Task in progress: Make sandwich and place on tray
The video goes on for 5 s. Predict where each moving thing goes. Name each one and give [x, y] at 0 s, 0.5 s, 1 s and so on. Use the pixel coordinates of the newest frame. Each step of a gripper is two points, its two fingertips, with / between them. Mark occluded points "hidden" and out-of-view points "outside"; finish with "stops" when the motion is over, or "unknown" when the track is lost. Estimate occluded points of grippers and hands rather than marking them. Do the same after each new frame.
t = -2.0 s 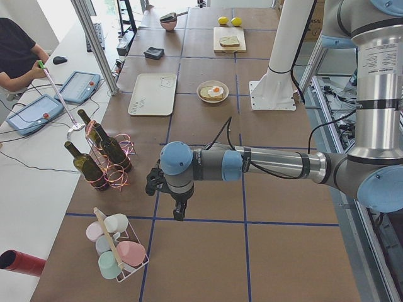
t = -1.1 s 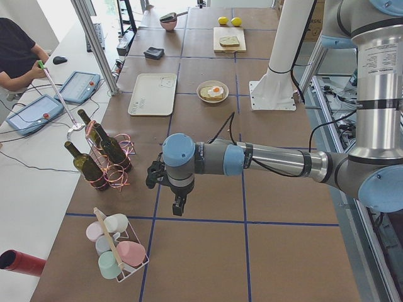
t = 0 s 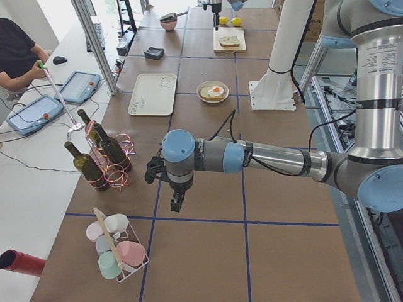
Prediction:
plain bread slice: [229, 42] [229, 42] [229, 42] [229, 42] [229, 42] [229, 42] [229, 42] [228, 43] [227, 45] [219, 61] [211, 80]
robot's right gripper: [218, 34]/[217, 31] [225, 38]/[224, 35] [227, 40]/[227, 38] [228, 41]/[228, 39] [229, 42]/[228, 40] [229, 42]/[229, 42] [229, 42]/[229, 42] [229, 42]/[229, 42] [221, 47]/[221, 47] [209, 63]/[209, 63] [208, 80]/[208, 80]

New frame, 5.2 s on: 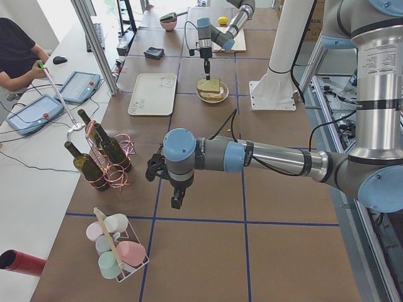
robot's left gripper: [179, 204]/[186, 182] [179, 204]/[186, 182] [179, 203]/[186, 181] [179, 203]/[186, 181] [179, 200]/[186, 178] [183, 169]/[191, 150] [202, 134]/[204, 117] [216, 114]/[215, 103] [215, 109]/[214, 100] [216, 107]/[215, 100] [217, 106]/[216, 101]
robot's right gripper: [209, 83]/[209, 83] [212, 86]/[212, 86] [213, 86]/[213, 86] [213, 86]/[213, 86] [212, 85]/[213, 83] [206, 67]/[209, 65] [204, 54]/[207, 52] [203, 49]/[206, 47] stops

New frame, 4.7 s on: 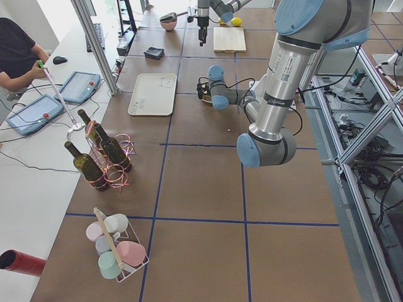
plain bread slice: [212, 89] [212, 89] [212, 89] [212, 89] [212, 89] [200, 86] [184, 83] [171, 82] [162, 84] [154, 87] [152, 87]
round plate with egg toast: [213, 92] [213, 92] [213, 92] [213, 92] [213, 92] [201, 89] [185, 86] [172, 84] [163, 87] [154, 89] [153, 89]
robot's left gripper: [216, 107]/[216, 100] [217, 105]/[217, 101] [217, 104]/[217, 101] [217, 105]/[217, 103] [217, 104]/[217, 103] [216, 102]/[216, 102] [203, 93]/[202, 92] [181, 92]/[180, 91] [167, 94]/[166, 94] [166, 96]/[165, 95] [171, 100]/[167, 94]
robot's right gripper: [203, 49]/[206, 47] [203, 49]/[206, 47] [203, 49]/[206, 47] [203, 49]/[206, 47] [203, 49]/[206, 47] [203, 49]/[206, 47] [203, 49]/[206, 46] [199, 45]/[202, 43] stops

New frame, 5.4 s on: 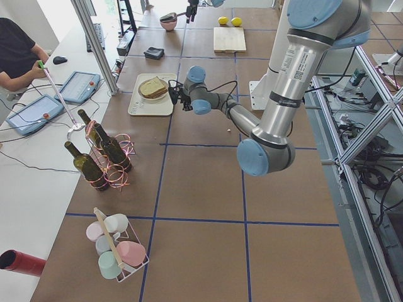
robot's left gripper: [184, 110]/[182, 104] [184, 150]/[187, 142] [174, 199]/[180, 188] [186, 225]/[194, 201] [190, 229]/[197, 205] [180, 219]/[189, 197] [175, 214]/[185, 191] [182, 222]/[188, 199] [187, 225]/[192, 201] [190, 223]/[195, 199] [192, 221]/[196, 198]
robot's right gripper: [190, 27]/[194, 25] [193, 10]/[194, 6] [199, 2]/outside [206, 5]/[205, 2] [205, 7]/[204, 3] [203, 7]/[202, 3] [203, 10]/[202, 5] [202, 13]/[201, 8] stops

